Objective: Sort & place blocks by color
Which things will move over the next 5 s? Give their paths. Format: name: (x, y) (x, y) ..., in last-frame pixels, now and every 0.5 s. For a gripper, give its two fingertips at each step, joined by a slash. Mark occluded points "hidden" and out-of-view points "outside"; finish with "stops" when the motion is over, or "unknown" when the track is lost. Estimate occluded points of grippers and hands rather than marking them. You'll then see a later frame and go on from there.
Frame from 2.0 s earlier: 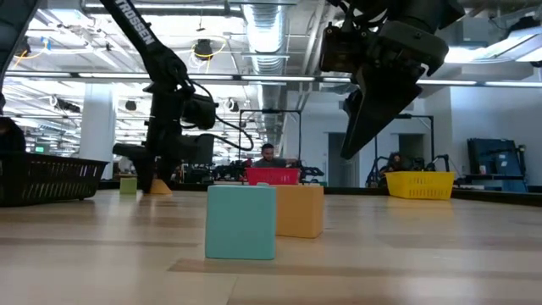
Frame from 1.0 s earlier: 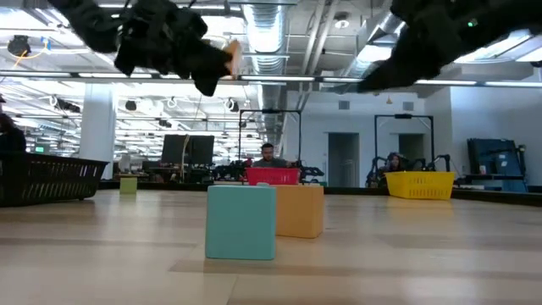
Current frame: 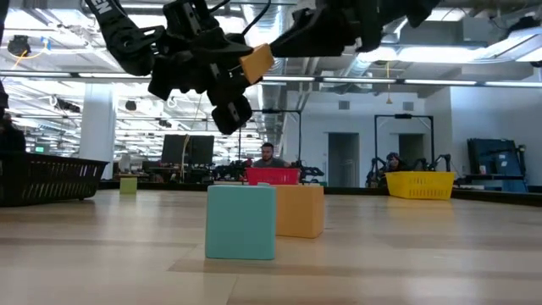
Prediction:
orange wedge block: (256, 64) (252, 55) (317, 88) (391, 112) (417, 153) (417, 168) (414, 173) hidden hidden hidden hidden
robot's left gripper: (259, 74)/(253, 58) (254, 66)/(247, 50) (261, 93)/(252, 53) (244, 95)/(245, 77) (235, 102)/(236, 90) (235, 103)/(235, 91) (233, 105)/(234, 93) (231, 102)/(219, 96) (277, 110)/(255, 110) (287, 168)/(261, 174) (274, 205)/(247, 210)
robot's right gripper: (272, 53)/(265, 52) (253, 54)/(249, 53) (318, 73)/(318, 73) (399, 100)/(399, 100) (423, 146)/(423, 146) (413, 159)/(413, 159) (417, 161)/(423, 157) (382, 102)/(390, 106) (385, 80)/(383, 85) (417, 103)/(414, 108) (416, 115)/(414, 121)

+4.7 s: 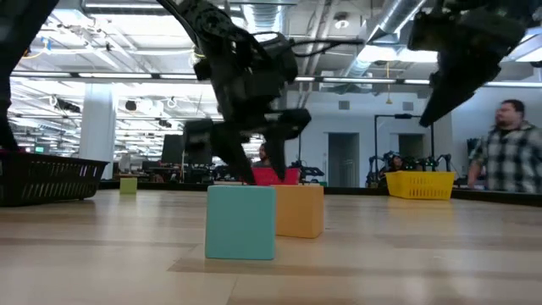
long teal block: hidden hidden (265, 170) (274, 150) (275, 137) (280, 158) (286, 171) (286, 171) (286, 171) hidden hidden
robot's left gripper: (280, 180)/(254, 185) (268, 210)/(242, 214) (266, 199)/(254, 200) (286, 138)/(282, 137) (271, 140)/(276, 137) (277, 136)/(287, 131) (273, 133)/(290, 124) (242, 82)/(253, 77) (268, 103)/(273, 101) (298, 154)/(298, 154) (292, 163)/(292, 163)
robot's right gripper: (423, 121)/(421, 126) (415, 115)/(413, 121) (415, 113)/(414, 120) (412, 111)/(411, 117) (408, 111)/(408, 116) (405, 107)/(404, 113) (413, 109)/(411, 116) (508, 99)/(504, 114) (471, 113)/(472, 123) (457, 119)/(457, 126) (463, 124)/(462, 130)

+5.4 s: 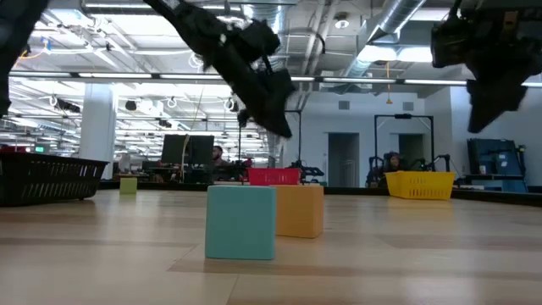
robot's left gripper: (290, 138)/(290, 138) (258, 75)/(258, 75) (194, 55)/(194, 55) (184, 75)/(176, 71) (193, 83)/(184, 75) (192, 86)/(184, 78) (203, 87)/(197, 77) stops
robot's right gripper: (472, 124)/(472, 131) outside (387, 5)/(374, 22) (313, 97)/(300, 104) (351, 103)/(297, 113) (340, 143)/(278, 140) outside outside outside outside outside

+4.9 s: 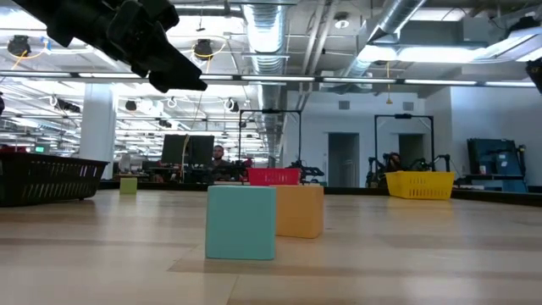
robot's left gripper: (206, 87)/(200, 76) (205, 89)/(199, 77) (204, 92)/(198, 80) (203, 92)/(198, 81) (201, 96)/(195, 85) (189, 112)/(182, 103) (186, 115)/(177, 108) (186, 116)/(177, 108) (188, 113)/(178, 107) (190, 109)/(179, 100) (189, 110)/(178, 101)
robot's right gripper: outside outside outside outside (308, 116)/(308, 116) (277, 150)/(283, 151) (275, 159)/(294, 161) (274, 133)/(288, 145) (337, 145)/(299, 160) (322, 164)/(255, 155) (329, 213)/(253, 196)

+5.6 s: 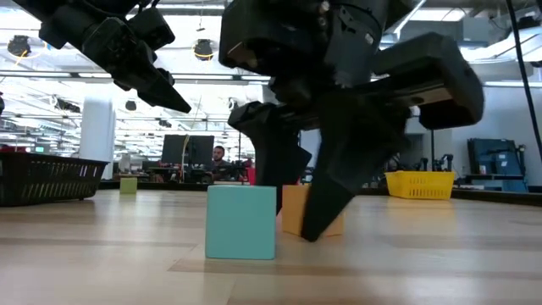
orange cube: (313, 211) (382, 143) (420, 120) (422, 137) hidden hidden hidden hidden hidden hidden hidden
lime green cube: (128, 186) (128, 186) (128, 186) (128, 186) (128, 186) (128, 186) (128, 186) (128, 186) (140, 158) (171, 88) (157, 35)
robot's left gripper: (189, 110)/(179, 100) (189, 111)/(178, 101) (191, 108)/(181, 98) (191, 108)/(182, 97) (190, 109)/(181, 98) (185, 116)/(175, 105) (149, 141)/(158, 142) (127, 179)/(133, 182) (119, 192)/(122, 192) (171, 141)/(170, 138) (159, 46)/(144, 35)
robot's right gripper: (318, 237)/(270, 225) (394, 127)/(371, 137) (396, 129)/(398, 128) (412, 153)/(421, 151) (411, 165)/(428, 162) (373, 136)/(388, 139) (349, 110)/(358, 122) (358, 107)/(363, 120) (360, 111)/(365, 122) (348, 107)/(355, 118) (305, 58)/(315, 79)

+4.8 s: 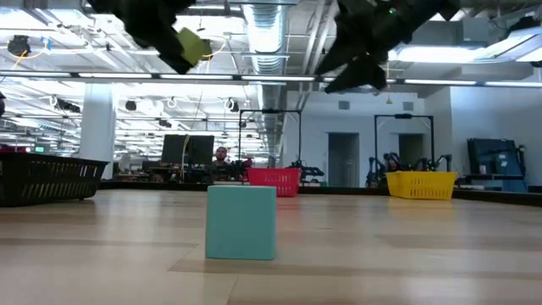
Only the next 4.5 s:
lime green cube: (189, 47) (100, 41) (7, 50) (36, 105) (53, 138) hidden hidden hidden hidden hidden
robot's left gripper: (194, 65)/(186, 58) (100, 47)/(80, 35) (5, 73)/outside (24, 135)/(19, 135) (48, 149)/(43, 151) (130, 120)/(110, 102) (156, 90)/(131, 70) (158, 90)/(133, 70) (157, 91)/(131, 74) (157, 92)/(130, 76)
robot's right gripper: (316, 75)/(326, 92) (302, 49)/(314, 73) (291, 18)/(302, 50) (262, 49)/(274, 81) (261, 4)/(267, 51) outside/(242, 27) (228, 86)/(236, 111) (244, 154)/(253, 170) (239, 146)/(246, 179) (240, 151)/(249, 174)

